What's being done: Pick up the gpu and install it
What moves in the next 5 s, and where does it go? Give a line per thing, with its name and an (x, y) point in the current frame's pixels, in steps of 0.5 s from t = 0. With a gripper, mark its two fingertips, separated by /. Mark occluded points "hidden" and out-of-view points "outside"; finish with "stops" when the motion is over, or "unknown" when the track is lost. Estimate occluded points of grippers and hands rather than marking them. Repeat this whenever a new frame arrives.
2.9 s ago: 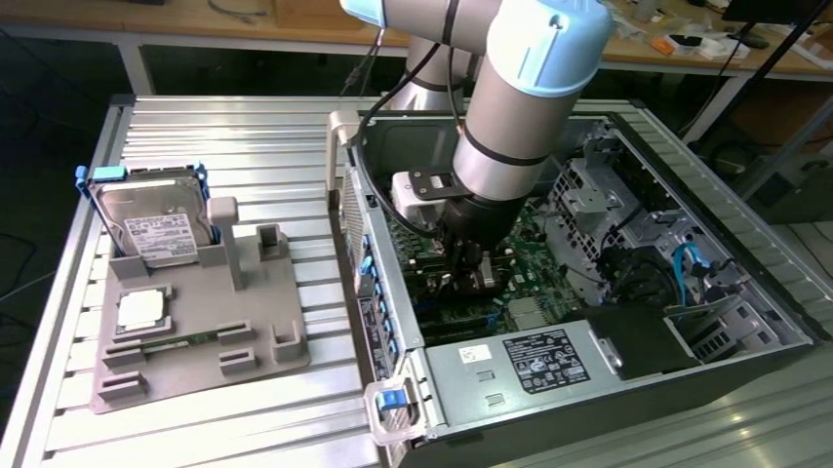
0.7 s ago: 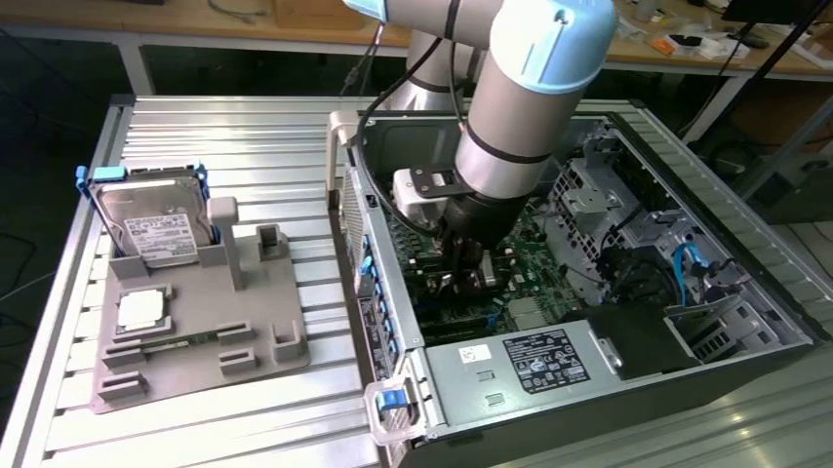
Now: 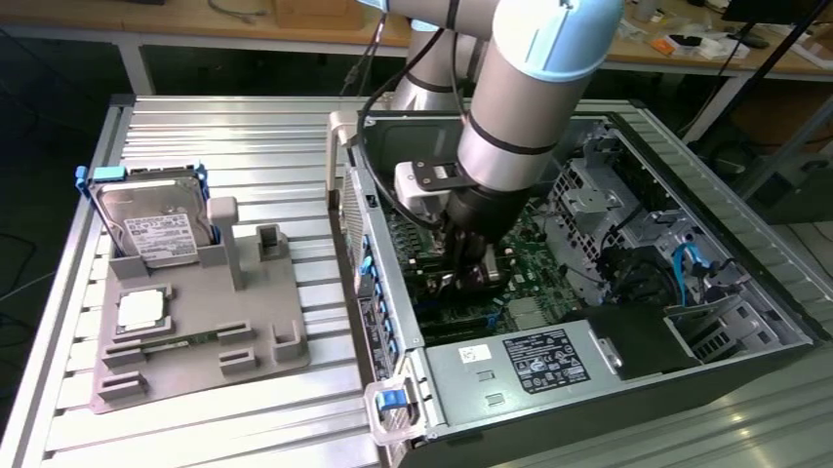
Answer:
gripper: (450, 268)/(457, 289) (451, 264)/(459, 286) (452, 260)/(460, 281) (453, 258)/(461, 279) (454, 263)/(459, 274) (456, 267)/(457, 270) (456, 268)/(456, 269) (456, 268)/(456, 269) (442, 270)/(442, 271) (431, 272)/(431, 272) (428, 272)/(428, 272)

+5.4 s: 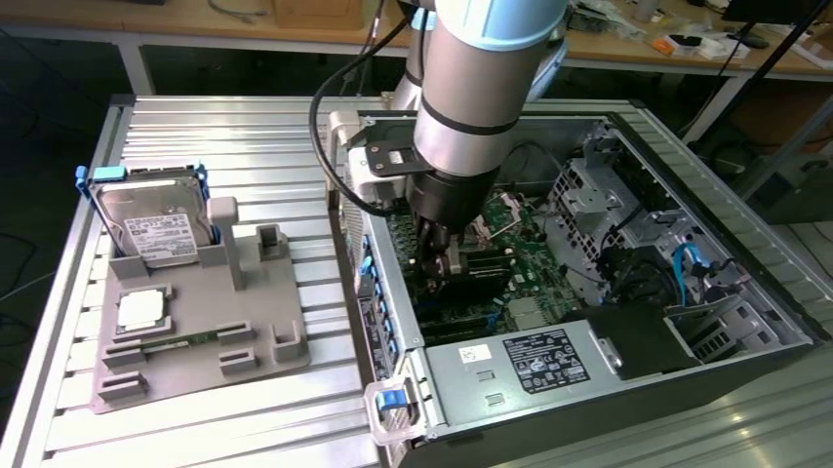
gripper: (426, 272)/(426, 273) (423, 274)/(423, 275) (422, 275)/(422, 276) (422, 276)/(422, 277) (423, 275)/(423, 276) (424, 268)/(424, 269) (423, 263)/(423, 264) (412, 260)/(412, 261) (405, 251)/(405, 252) (395, 252)/(395, 253) (395, 253)/(395, 253)

